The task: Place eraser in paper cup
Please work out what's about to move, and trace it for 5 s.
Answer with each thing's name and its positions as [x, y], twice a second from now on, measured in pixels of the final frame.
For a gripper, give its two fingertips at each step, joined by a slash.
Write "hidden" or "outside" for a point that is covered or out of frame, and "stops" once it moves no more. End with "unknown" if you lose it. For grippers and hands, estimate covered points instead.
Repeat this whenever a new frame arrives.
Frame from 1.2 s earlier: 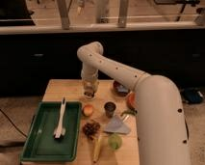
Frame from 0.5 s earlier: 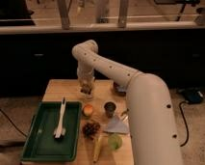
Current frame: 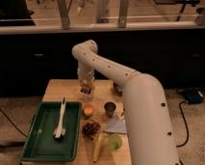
robot's right gripper: [93, 90]/[78, 86] [96, 90]/[78, 85] stops

